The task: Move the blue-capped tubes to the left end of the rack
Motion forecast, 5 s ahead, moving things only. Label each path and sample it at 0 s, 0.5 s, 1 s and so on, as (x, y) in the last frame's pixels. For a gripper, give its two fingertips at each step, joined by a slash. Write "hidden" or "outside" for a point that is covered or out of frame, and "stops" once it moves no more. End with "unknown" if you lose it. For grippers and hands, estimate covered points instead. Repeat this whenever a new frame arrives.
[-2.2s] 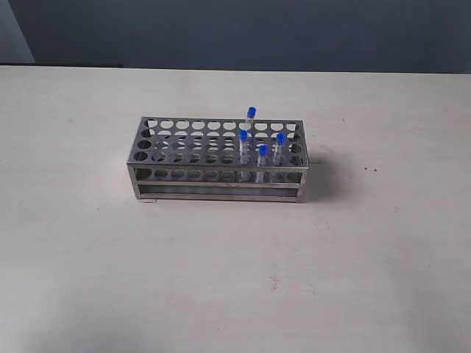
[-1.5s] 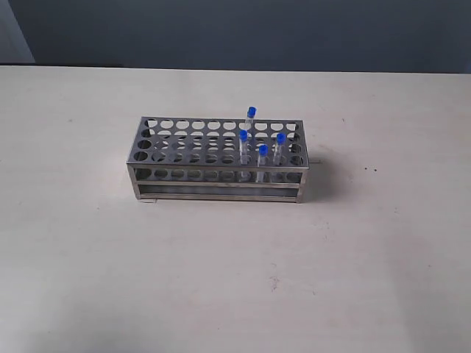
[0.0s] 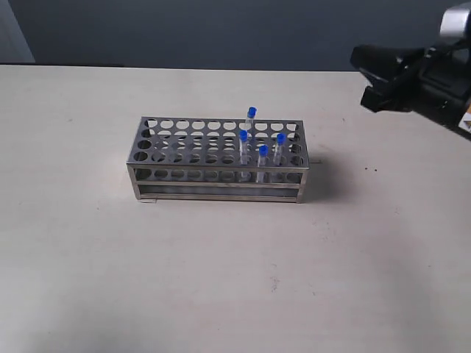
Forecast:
robot's right gripper: (349, 56)/(349, 56) (267, 136)/(284, 116) (268, 145)/(285, 126) (270, 144)/(288, 126) (267, 151)/(284, 133) (260, 154)/(275, 138) (260, 156)/(274, 140) (264, 157)/(280, 139) (268, 157)/(285, 138) (277, 143)/(295, 124) (278, 144)/(284, 138)

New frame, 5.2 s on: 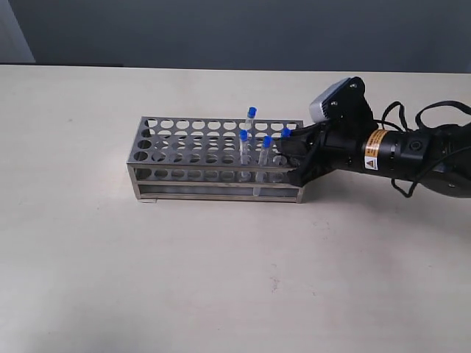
blue-capped tube: (281, 151) (229, 82) (169, 58) (143, 89) (148, 104) (150, 114) (152, 123) (153, 128) stops
robot's right gripper: (278, 143)/(284, 137) (266, 41)/(273, 34) (157, 49)/(164, 42) (136, 83)/(143, 78) (141, 100)/(148, 95) (141, 114)/(155, 104) (149, 46)/(171, 32) (219, 95)/(242, 74) (267, 110)/(290, 98) (257, 143)/(277, 133) (255, 148)/(275, 139)

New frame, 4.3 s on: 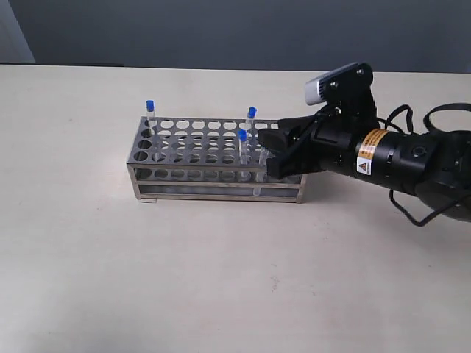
blue-capped tube: (262, 165) (262, 165) (262, 165) (262, 165) (262, 164) (265, 135) (245, 101) (172, 74) (140, 104) (142, 108) (144, 114)
robot's right gripper: (258, 137)/(279, 126) (256, 149)/(276, 140) (254, 154)/(274, 146) (255, 153)/(275, 143) (250, 152)/(269, 140) (255, 145)/(262, 141) (251, 49)/(260, 43) (143, 62)/(151, 56) (119, 89)/(127, 83) (119, 87)/(127, 82) (128, 95)/(136, 90)

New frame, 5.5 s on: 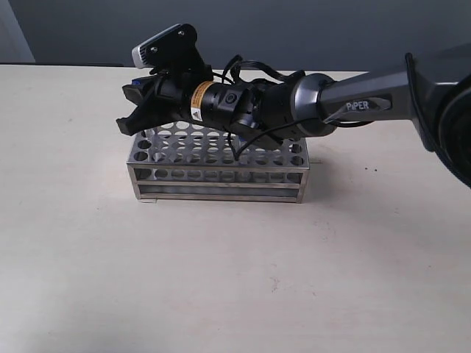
blue-capped tube: (145, 110) (147, 118) (151, 134) (154, 139) stops
blue-capped tube: hidden hidden hidden (249, 129) hidden hidden hidden (204, 52) (145, 105) (146, 128) (147, 131)
robot's right gripper: (127, 91)/(135, 86) (130, 105)/(138, 100) (129, 118)/(146, 107) (224, 32)/(247, 23) (235, 104)/(255, 97) (236, 117)/(254, 111) (240, 100)/(248, 97) (189, 36)/(198, 31) (126, 87)/(135, 80) (125, 100)/(133, 94) (132, 117)/(140, 111)

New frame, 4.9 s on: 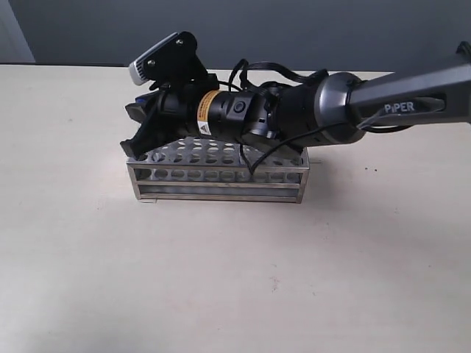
blue-capped tube: (146, 129) (149, 142) (151, 153) stops
blue-capped tube: (244, 154) (244, 154) (244, 154) (244, 154) (245, 150) (246, 143) (229, 132) (141, 106) (137, 133) (142, 148) (144, 157)
robot's right gripper: (131, 111)/(138, 104) (129, 127)/(144, 115) (138, 68)/(158, 54) (226, 116)/(243, 106) (231, 130)/(248, 122) (234, 142)/(247, 136) (236, 110)/(244, 106) (125, 90)/(133, 84) (119, 120)/(127, 114) (125, 136)/(133, 129) (136, 110)/(144, 104)

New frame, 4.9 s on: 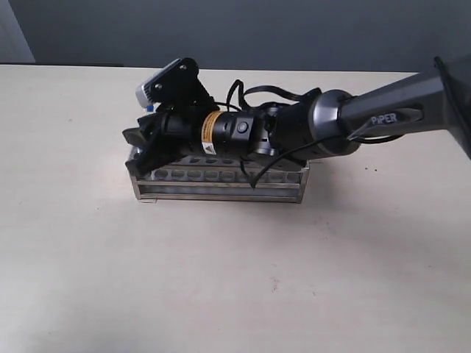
robot's right gripper: (125, 135)/(141, 123) outside outside outside outside outside outside stops

